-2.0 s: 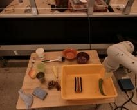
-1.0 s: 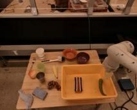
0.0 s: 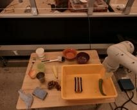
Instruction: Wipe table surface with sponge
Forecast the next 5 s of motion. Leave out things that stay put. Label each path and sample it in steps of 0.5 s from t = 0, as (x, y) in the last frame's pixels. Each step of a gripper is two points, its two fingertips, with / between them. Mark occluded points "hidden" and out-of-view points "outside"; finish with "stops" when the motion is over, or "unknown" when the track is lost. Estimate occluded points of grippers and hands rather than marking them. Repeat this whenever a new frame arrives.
robot's right gripper: (105, 78)/(102, 66) (105, 78)/(101, 65) (95, 76)/(91, 63) (89, 75)/(86, 63) (89, 75)/(86, 63) (85, 76)/(81, 63) (70, 79)/(64, 65) (49, 88)/(45, 72) (37, 94)/(34, 79) (36, 95)/(33, 79) (37, 94)/(35, 80)

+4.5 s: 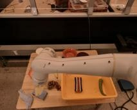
blue-grey sponge: (40, 94) (40, 94) (40, 94) (40, 94) (40, 94) (40, 94) (40, 94) (42, 98) (46, 99) (43, 96) (39, 92)
robot's right gripper: (36, 95)/(33, 79) (37, 94)/(35, 80) (39, 94)/(38, 81) (39, 94)/(38, 81) (40, 96)/(38, 84) (40, 97)/(39, 86) (39, 93)/(39, 91) (41, 94)/(41, 93) (46, 95)/(46, 94) (46, 88)/(46, 87) (37, 87)/(37, 86)

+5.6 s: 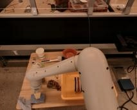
blue-grey sponge: (38, 98) (42, 101) (44, 98) (46, 95) (48, 90) (45, 86) (39, 90) (41, 95) (44, 98) (48, 93) (46, 91)
grey cloth: (25, 104) (28, 105) hidden hidden hidden hidden hidden hidden hidden hidden hidden
bunch of dark grapes: (54, 85) (54, 85) (54, 85) (54, 85) (54, 83) (55, 81) stops
dark metal cup: (41, 77) hidden hidden hidden (40, 77) (40, 77) hidden hidden hidden hidden (38, 78)
robot's right gripper: (35, 94)/(35, 93) (40, 96)/(40, 95) (43, 95)/(43, 94) (43, 95)/(43, 94) (47, 83)/(47, 83) (44, 81)/(44, 80) (37, 85)/(37, 84) (39, 90)/(38, 90) (43, 94)/(43, 93) (48, 92)/(48, 91) (44, 86)/(44, 85)

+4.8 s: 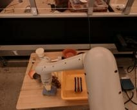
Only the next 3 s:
blue-grey sponge: (49, 91) (40, 91) (35, 98) (40, 102) (51, 97) (44, 95) (38, 92)
robot's right gripper: (47, 87)/(47, 86) (37, 87)/(37, 86) (32, 94)/(32, 93) (37, 98)/(37, 97) (48, 93)/(48, 92) (46, 87)/(46, 86) (35, 88)/(35, 87)

